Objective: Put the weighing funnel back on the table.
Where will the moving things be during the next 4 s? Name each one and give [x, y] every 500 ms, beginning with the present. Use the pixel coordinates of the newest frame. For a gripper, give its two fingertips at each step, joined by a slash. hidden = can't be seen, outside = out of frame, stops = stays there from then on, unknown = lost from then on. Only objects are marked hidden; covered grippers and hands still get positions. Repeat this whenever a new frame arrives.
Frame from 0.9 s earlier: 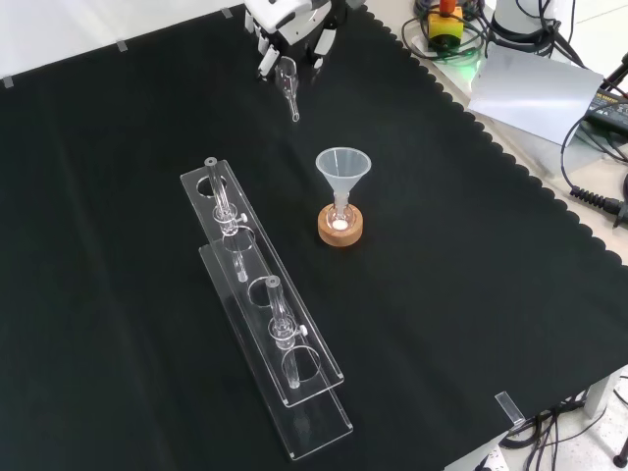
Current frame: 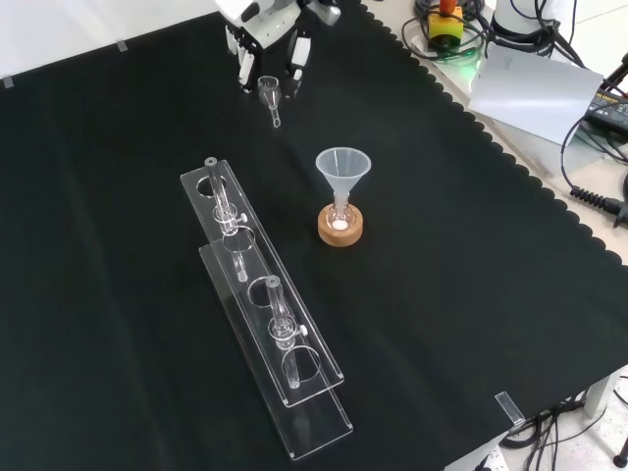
glass weighing funnel: [271, 97] [259, 114] [258, 137] [257, 156] [261, 167] [261, 172] [261, 176] [262, 177] [256, 177]
robot gripper: [245, 94]/[291, 95] [234, 114]/[278, 113] [237, 138]/[277, 136] [237, 156]/[275, 154] [240, 167]/[279, 164] [241, 172]/[279, 169] [242, 176]/[279, 173] [242, 178]/[280, 174] [234, 175]/[271, 174]

